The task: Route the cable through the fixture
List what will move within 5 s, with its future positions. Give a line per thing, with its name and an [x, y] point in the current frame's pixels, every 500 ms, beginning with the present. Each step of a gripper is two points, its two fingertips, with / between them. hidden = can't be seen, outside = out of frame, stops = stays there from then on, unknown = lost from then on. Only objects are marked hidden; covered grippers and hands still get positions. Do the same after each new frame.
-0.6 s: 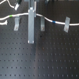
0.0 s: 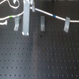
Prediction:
white cable with tape markers: [39, 10] [40, 10] [40, 11] [40, 11] [39, 12] [39, 12] [39, 11] [40, 9] [39, 9] [39, 9] [39, 10]
robot gripper: [33, 11]/[34, 10] [35, 12]/[35, 11] [37, 13]/[37, 12] [37, 13]/[37, 12] [36, 13]/[37, 12] [35, 13]/[36, 12] [36, 12]/[37, 11] [37, 10]/[38, 9] stops

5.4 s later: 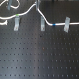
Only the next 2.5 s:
white cable with tape markers: [39, 10] [39, 13] [39, 16] [39, 17] [39, 18] [39, 18]
robot gripper: [37, 10]/[38, 10] [37, 13]/[38, 13] [38, 16]/[39, 15] [38, 18]/[39, 17] [38, 19]/[40, 18] [38, 19]/[39, 18]

